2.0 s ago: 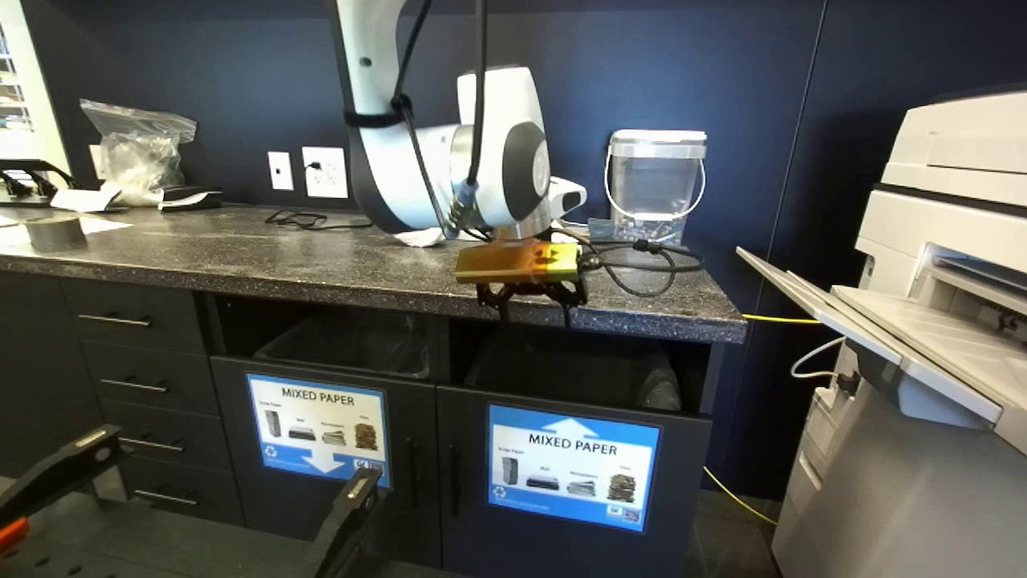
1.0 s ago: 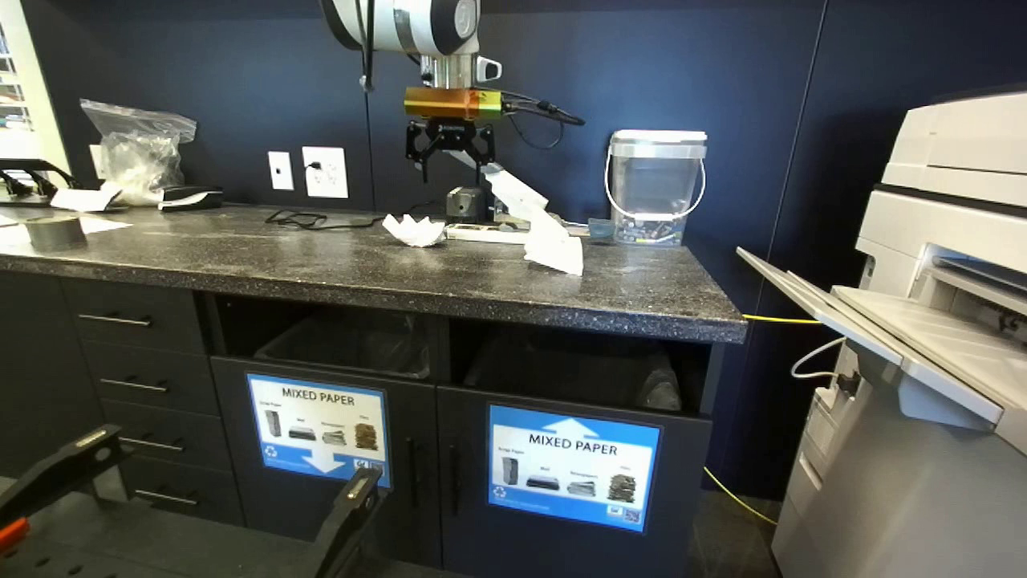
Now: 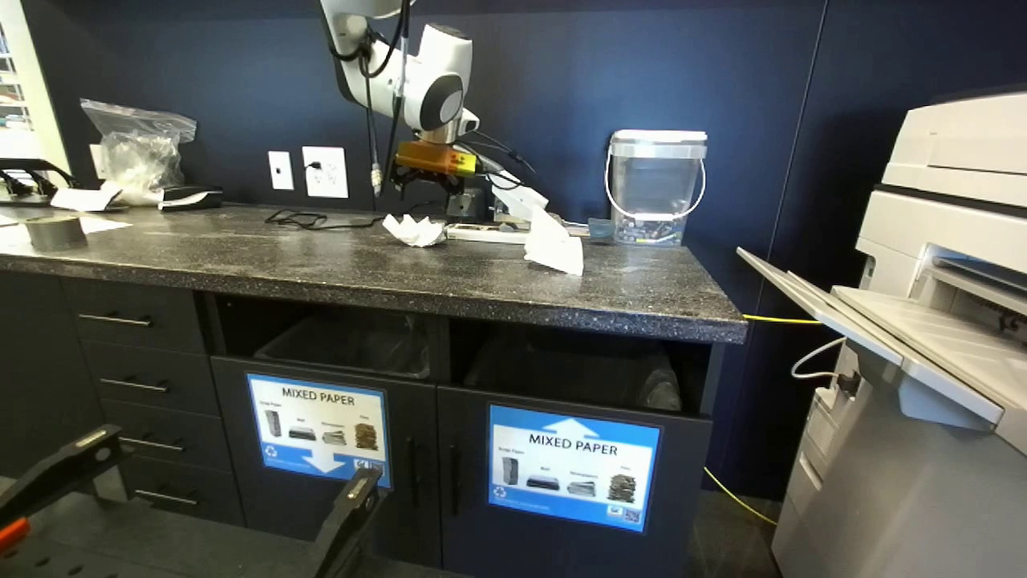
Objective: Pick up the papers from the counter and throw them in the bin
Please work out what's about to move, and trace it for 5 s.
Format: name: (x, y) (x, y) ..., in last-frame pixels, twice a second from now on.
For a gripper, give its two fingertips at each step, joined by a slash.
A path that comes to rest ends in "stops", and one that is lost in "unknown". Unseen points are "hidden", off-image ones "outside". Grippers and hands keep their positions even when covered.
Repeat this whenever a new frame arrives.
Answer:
crumpled white paper ball: (414, 231) (414, 231) (414, 231) (414, 231) (416, 231) (420, 230) (424, 230) (433, 234) (443, 238) (454, 243) (462, 247)
gripper: (446, 206)/(406, 199) (441, 210)/(403, 210) (439, 210)/(403, 216) (437, 215)/(405, 226) (439, 224)/(411, 238) (444, 231)/(422, 245) (440, 236)/(432, 242) (446, 239)/(441, 242) (456, 242)/(451, 246) (466, 249)/(461, 252) (473, 257)/(465, 258)

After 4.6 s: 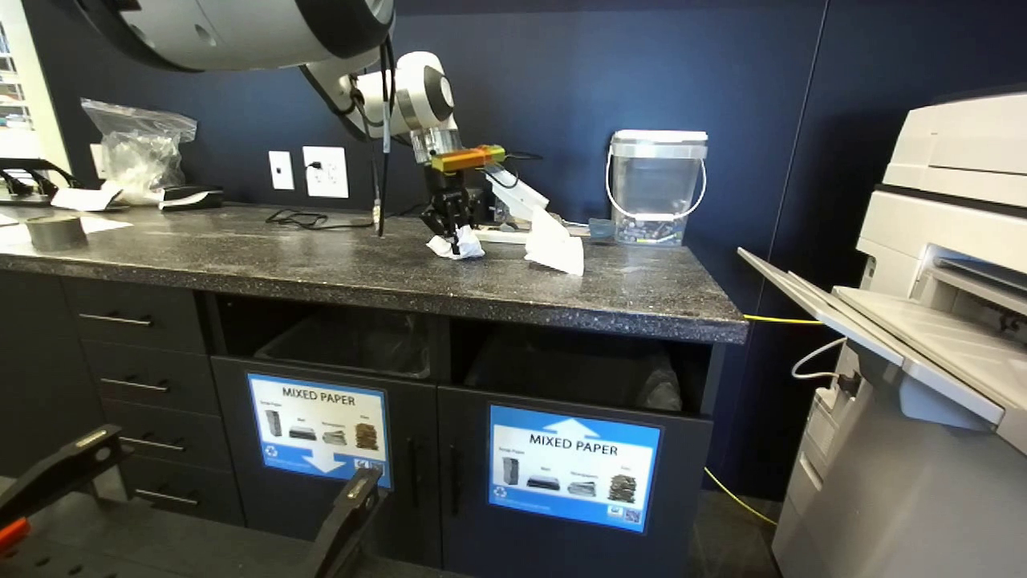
crumpled white paper ball: (456, 244) (464, 248) (473, 252) (480, 258) (484, 267) (483, 280) (479, 300) (474, 320) (472, 332) hidden hidden
gripper: (468, 251)/(462, 253) (475, 258)/(468, 259) (482, 263)/(474, 263) (482, 268)/(474, 268) (486, 278)/(478, 277) (484, 285)/(475, 284) (477, 300)/(469, 299) (472, 328)/(463, 327) (469, 351)/(460, 349) (471, 373)/(463, 371) (491, 378)/(483, 377)

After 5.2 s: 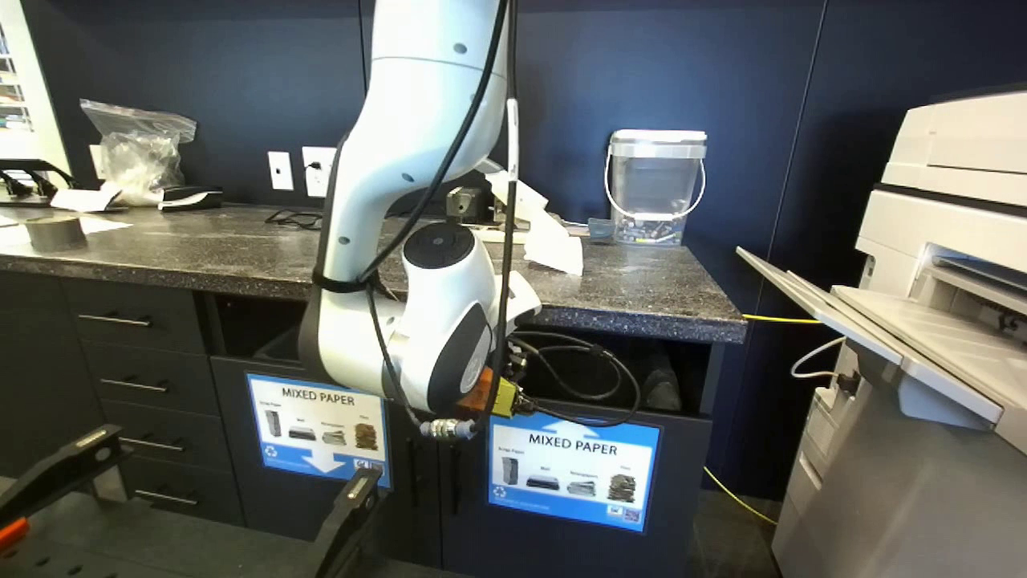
gripper: (497, 378)/(489, 377) (510, 377)/(503, 375) (521, 374)/(514, 372) (524, 375)/(517, 372) (529, 379)/(510, 371) (538, 381)/(498, 366) (544, 375)/(501, 361) (535, 370)/(489, 356) (523, 376)/(471, 365) (542, 303)/(485, 299) (567, 224)/(513, 223)

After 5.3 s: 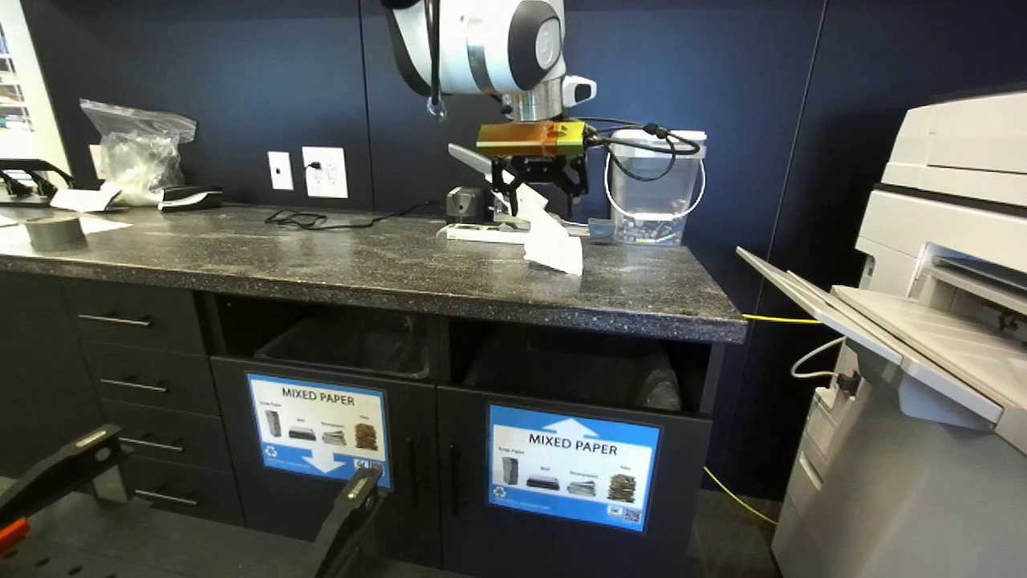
gripper: (570, 215)/(519, 214) (575, 227)/(528, 227) (577, 235)/(533, 235) (576, 243)/(532, 244) (573, 244)/(531, 245) (568, 251)/(525, 252) (565, 252)/(525, 253) (553, 253)/(535, 253) (543, 256)/(540, 256) (541, 259)/(539, 259) (535, 264)/(533, 265)

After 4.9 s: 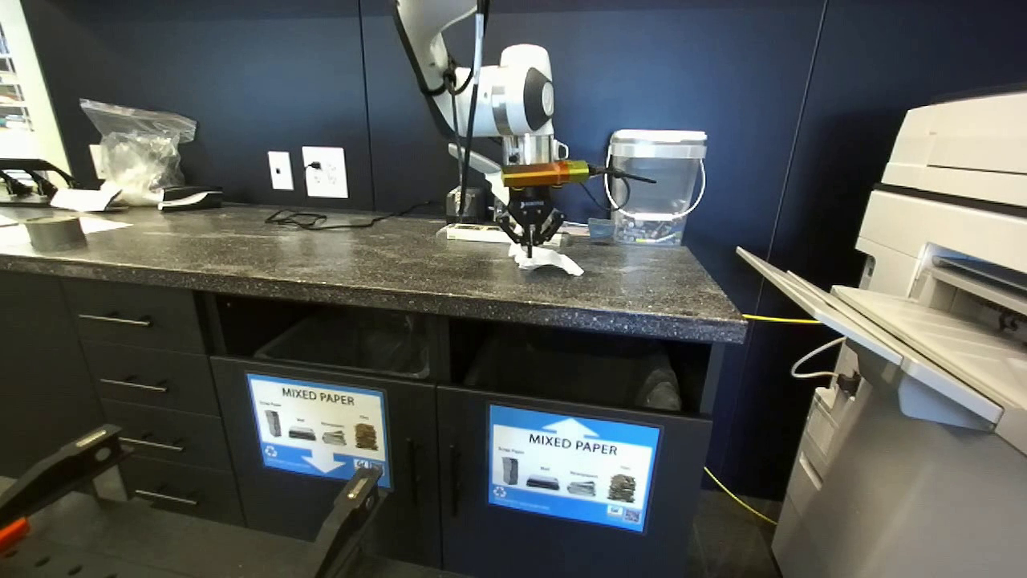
folded white paper towel: (544, 258) (531, 271) (517, 283) (495, 327) (476, 384) (476, 414) (494, 405) (515, 391) (533, 382) (538, 378) hidden
gripper: (537, 263)/(534, 264) (525, 272)/(523, 273) (509, 285)/(506, 286) (484, 317)/(481, 318) (460, 381)/(457, 381) (464, 392)/(461, 391) (494, 388)/(492, 387) (512, 373)/(509, 372) (522, 366)/(519, 366) (524, 365)/(521, 365) (535, 367)/(512, 364)

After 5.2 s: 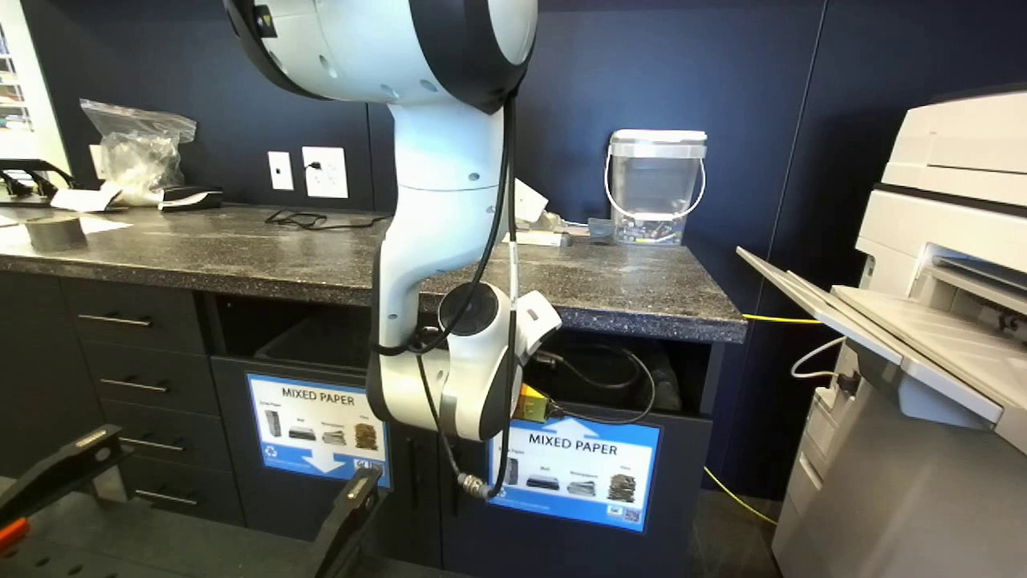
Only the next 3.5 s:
gripper: (542, 369)/(509, 364) (554, 373)/(508, 368) (558, 389)/(508, 387) (530, 342)/(475, 341) (502, 268)/(434, 267) (413, 175)/(326, 171) (377, 114)/(277, 108) (387, 138)/(290, 134)

